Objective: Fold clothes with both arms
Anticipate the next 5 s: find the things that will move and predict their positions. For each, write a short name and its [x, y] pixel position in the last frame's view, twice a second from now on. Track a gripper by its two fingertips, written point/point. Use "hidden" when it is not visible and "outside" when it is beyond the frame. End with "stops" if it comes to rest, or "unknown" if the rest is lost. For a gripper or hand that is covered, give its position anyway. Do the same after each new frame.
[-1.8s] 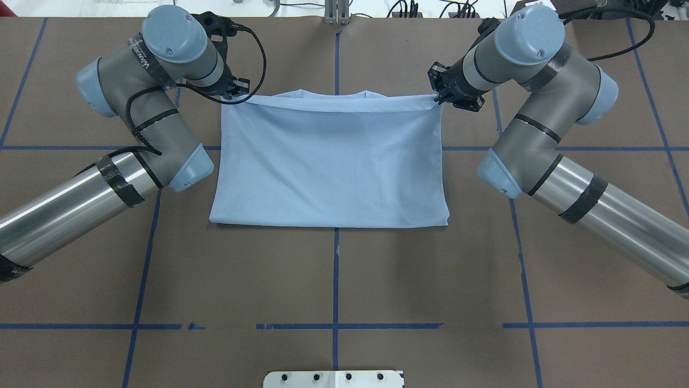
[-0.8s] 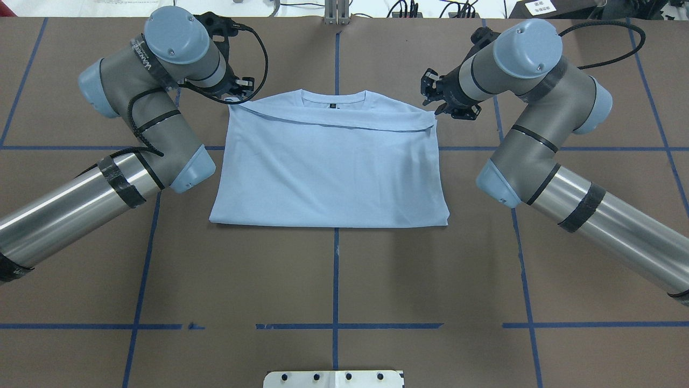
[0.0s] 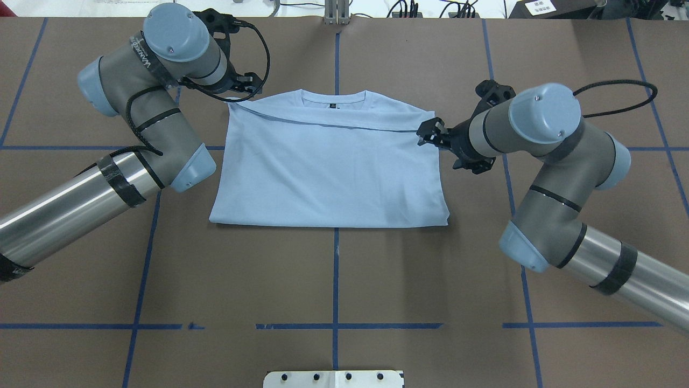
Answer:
light blue T-shirt: [332, 163] [332, 163] [332, 163] [332, 163] [341, 171] [354, 182] [367, 193] [386, 239] [399, 275] stops
robot's left gripper: [213, 90]/[252, 93] [214, 89]/[253, 92] [215, 89]/[253, 92] [214, 89]/[253, 92] [214, 89]/[252, 92] [213, 90]/[251, 93] [213, 90]/[252, 93] [211, 91]/[249, 94] [211, 91]/[250, 93] [224, 94]/[263, 97] [239, 131]/[278, 126]
robot's right gripper: [421, 145]/[453, 166] [426, 183]/[459, 201] [424, 198]/[458, 216] [424, 208]/[454, 223] [434, 214]/[447, 221] [445, 216]/[446, 217] [476, 247]/[477, 247] [478, 344]/[478, 344] outside [446, 356]/[483, 369] [438, 264]/[476, 284]

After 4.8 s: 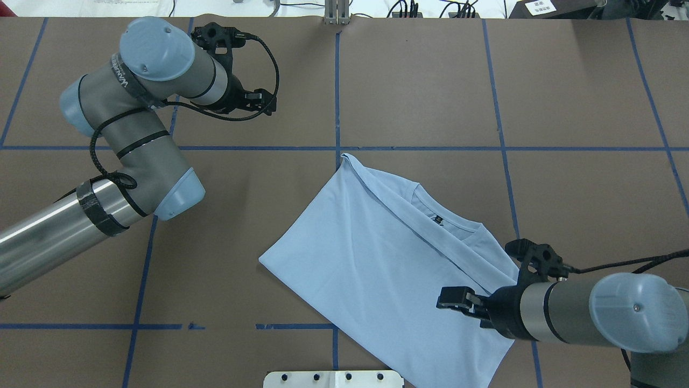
light blue T-shirt: [399, 277] [399, 277] [399, 277] [399, 277] [399, 277] [399, 277] [401, 274] [384, 258] [353, 229] [332, 201] [321, 186]
robot's left gripper: [231, 110]/[270, 111] [254, 164]/[294, 156] [272, 235]/[311, 220] [257, 256]/[295, 240] [255, 263]/[289, 248] [267, 264]/[283, 258] [276, 260]/[276, 260] [260, 215]/[260, 215] [244, 149]/[244, 148] [260, 94]/[260, 94] [270, 75]/[272, 74]
robot's right gripper: [439, 302]/[479, 320] [440, 241]/[477, 261] [441, 232]/[478, 251] [433, 229]/[469, 248] [431, 229]/[468, 248] [432, 228]/[468, 247] [432, 226]/[469, 245] [438, 210]/[474, 231] [439, 202]/[475, 224] stops

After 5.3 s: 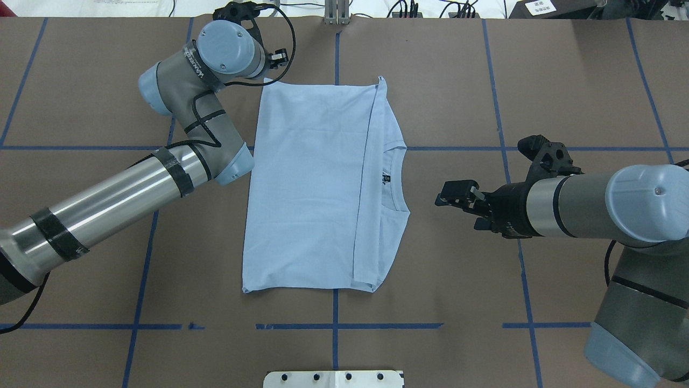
robot's left gripper: [255, 69]/[274, 65] [232, 50]/[268, 44] [211, 59]/[249, 58] [196, 77]/[235, 78] [194, 84]/[233, 85] [195, 85]/[234, 86] [196, 86]/[235, 86] [197, 86]/[236, 86] [200, 87]/[239, 87] [204, 91]/[243, 91] [207, 94]/[245, 94]
robot's right gripper: [438, 201]/[473, 223] [440, 200]/[477, 220] [404, 199]/[448, 211] [367, 223]/[410, 223] [342, 252]/[383, 247] [341, 264]/[381, 258] [350, 268]/[389, 260] [355, 268]/[395, 260] [363, 265]/[403, 257] [387, 262]/[427, 253] [388, 251]/[429, 243]

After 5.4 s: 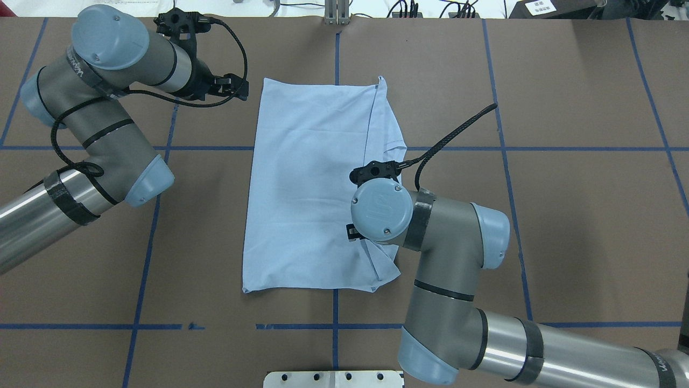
robot's right gripper: [367, 234]/[408, 226] [358, 234]/[397, 226] [362, 241]/[401, 233] [369, 240]/[408, 233] [377, 236]/[416, 230] [373, 235]/[412, 228] [370, 236]/[409, 229] [371, 241]/[410, 235] [374, 242]/[413, 235] [381, 238]/[420, 232] [392, 233]/[431, 227]

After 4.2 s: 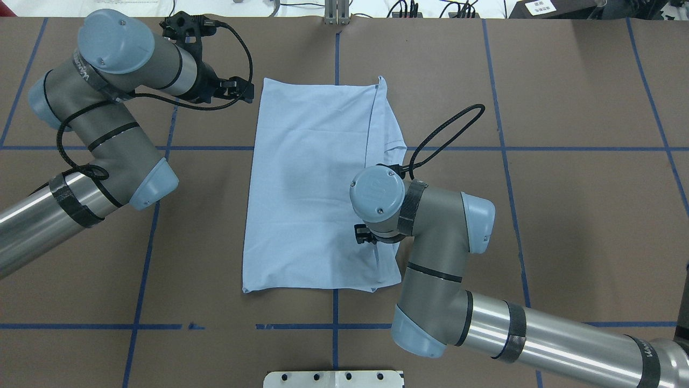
robot's left gripper: [213, 98]/[250, 98] [215, 101]/[253, 101] [217, 103]/[255, 103] [218, 104]/[256, 104] [236, 139]/[274, 133] [244, 205]/[284, 193] [244, 265]/[283, 248] [232, 277]/[271, 260] [232, 285]/[268, 269] [235, 285]/[265, 272] [238, 285]/[263, 274]
robot's right gripper: [376, 240]/[415, 234] [386, 237]/[425, 231] [398, 231]/[437, 226] [396, 220]/[437, 216] [387, 208]/[432, 205] [388, 208]/[435, 210] [393, 209]/[440, 214] stops

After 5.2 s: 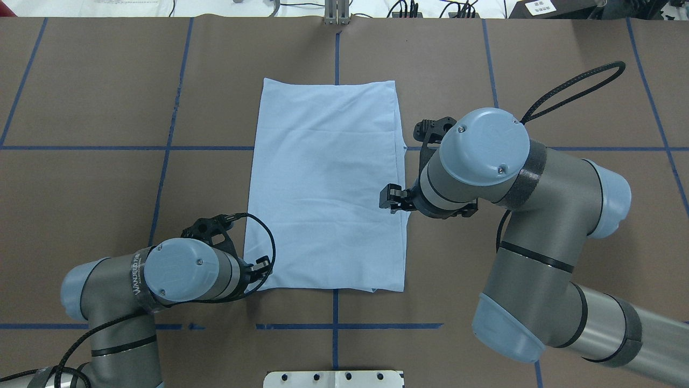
robot's left gripper: [238, 285]/[263, 274] [241, 286]/[263, 276] [255, 282]/[257, 282] [253, 285]/[254, 284] [251, 287]/[252, 287] [256, 287]/[256, 286] stops
robot's right gripper: [394, 209]/[441, 214] [396, 210]/[443, 215] [396, 210]/[442, 214] [397, 211]/[444, 217] [382, 234]/[426, 246] [372, 266]/[411, 287] [375, 271]/[412, 293] [376, 264]/[412, 286] [375, 261]/[412, 283] [372, 268]/[409, 290] [371, 281]/[408, 302]

